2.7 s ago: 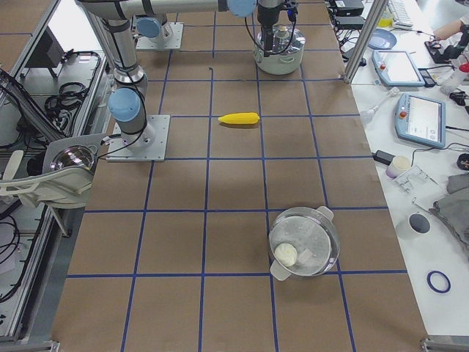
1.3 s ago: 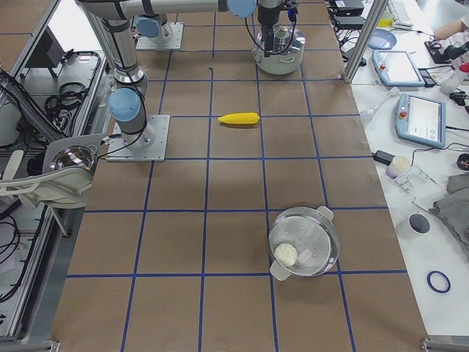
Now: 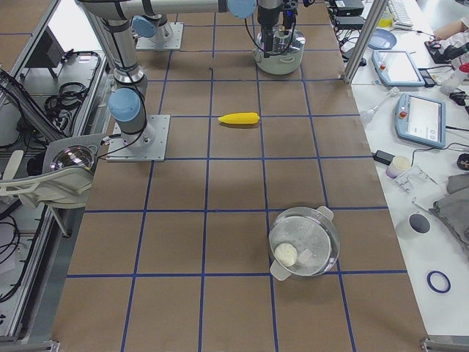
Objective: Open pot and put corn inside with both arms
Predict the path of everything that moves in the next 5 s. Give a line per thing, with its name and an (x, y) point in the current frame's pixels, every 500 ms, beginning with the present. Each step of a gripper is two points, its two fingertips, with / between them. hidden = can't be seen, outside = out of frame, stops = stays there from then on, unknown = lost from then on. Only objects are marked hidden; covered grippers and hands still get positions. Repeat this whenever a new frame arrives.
yellow corn cob: (240, 118) (240, 118) (240, 118) (240, 118) (240, 118) (240, 118) (240, 118) (240, 118) (245, 111) (261, 90) (276, 69)
glass pot lid: (280, 38) (283, 35) (285, 31) (281, 26) (273, 21) (268, 19) (264, 21) stops
left gripper: (267, 58)/(267, 52) (266, 58)/(266, 52) (266, 57)/(266, 51) (265, 67)/(265, 61) (264, 80)/(264, 74) (260, 97)/(260, 90) (251, 116)/(251, 109) (248, 121)/(248, 114) (252, 117)/(252, 109) (267, 95)/(267, 88) (282, 73)/(282, 67)
right gripper: (287, 33)/(286, 29) (287, 30)/(286, 26) (288, 28)/(287, 24) (282, 23)/(282, 19) (275, 17)/(274, 14) (268, 16)/(268, 12) (265, 19)/(265, 15) outside outside outside outside

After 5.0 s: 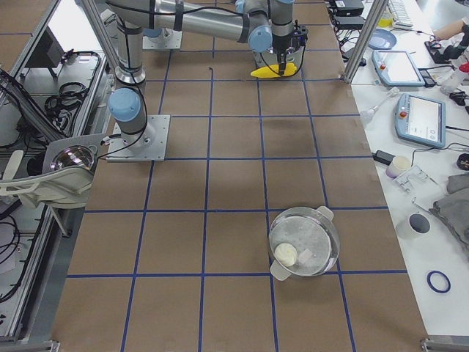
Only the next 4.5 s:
yellow corn cob: (275, 71) (283, 50) (290, 29) (287, 36) (284, 44) (281, 50) stops
left gripper: (281, 75)/(281, 69) (289, 53)/(289, 47) (297, 31)/(296, 26) (295, 37)/(294, 33) (293, 44)/(292, 39) (292, 49)/(291, 44) (291, 48)/(290, 43) (286, 47)/(285, 41) (263, 44)/(263, 38) (262, 49)/(262, 43)

